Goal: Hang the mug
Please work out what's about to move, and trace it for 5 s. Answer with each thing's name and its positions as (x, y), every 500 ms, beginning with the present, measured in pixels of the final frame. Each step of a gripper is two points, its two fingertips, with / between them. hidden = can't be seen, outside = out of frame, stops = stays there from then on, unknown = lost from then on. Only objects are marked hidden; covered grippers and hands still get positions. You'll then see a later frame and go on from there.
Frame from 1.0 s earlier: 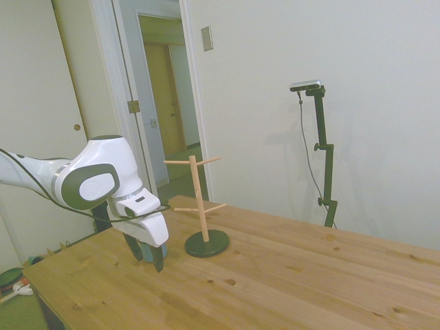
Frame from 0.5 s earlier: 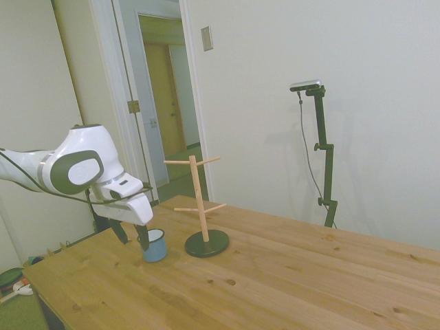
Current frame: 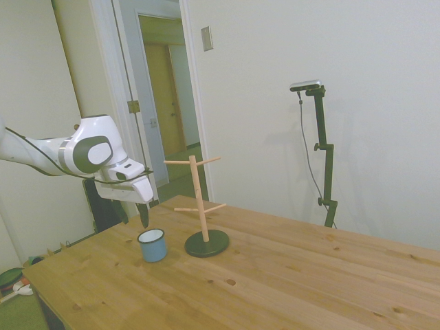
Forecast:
blue mug: (153, 245) (153, 245) (153, 245) (153, 245) (153, 245) (152, 246) (146, 238) (134, 218) (125, 200) (137, 184) (151, 167)
gripper: (144, 224)/(126, 220) (147, 233)/(129, 231) (147, 236)/(130, 234) (148, 240)/(131, 238) (148, 242)/(136, 241) (146, 242)/(142, 242) (143, 242)/(143, 242) (131, 215)/(131, 215) (115, 198)/(115, 198) (129, 181)/(129, 181) (141, 167)/(141, 167)

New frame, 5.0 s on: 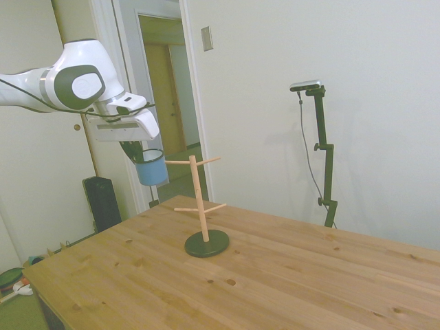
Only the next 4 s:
blue mug: (151, 167) (155, 169) (153, 171) (153, 173) (155, 168) (161, 168) (167, 170) (173, 172) (176, 174)
gripper: (141, 167)/(141, 167) (145, 165)/(145, 165) (143, 170)/(143, 170) (143, 171)/(143, 171) (146, 167)/(146, 167) (150, 166)/(150, 166) (159, 166)/(159, 166) (163, 169)/(163, 169) (166, 171)/(166, 171)

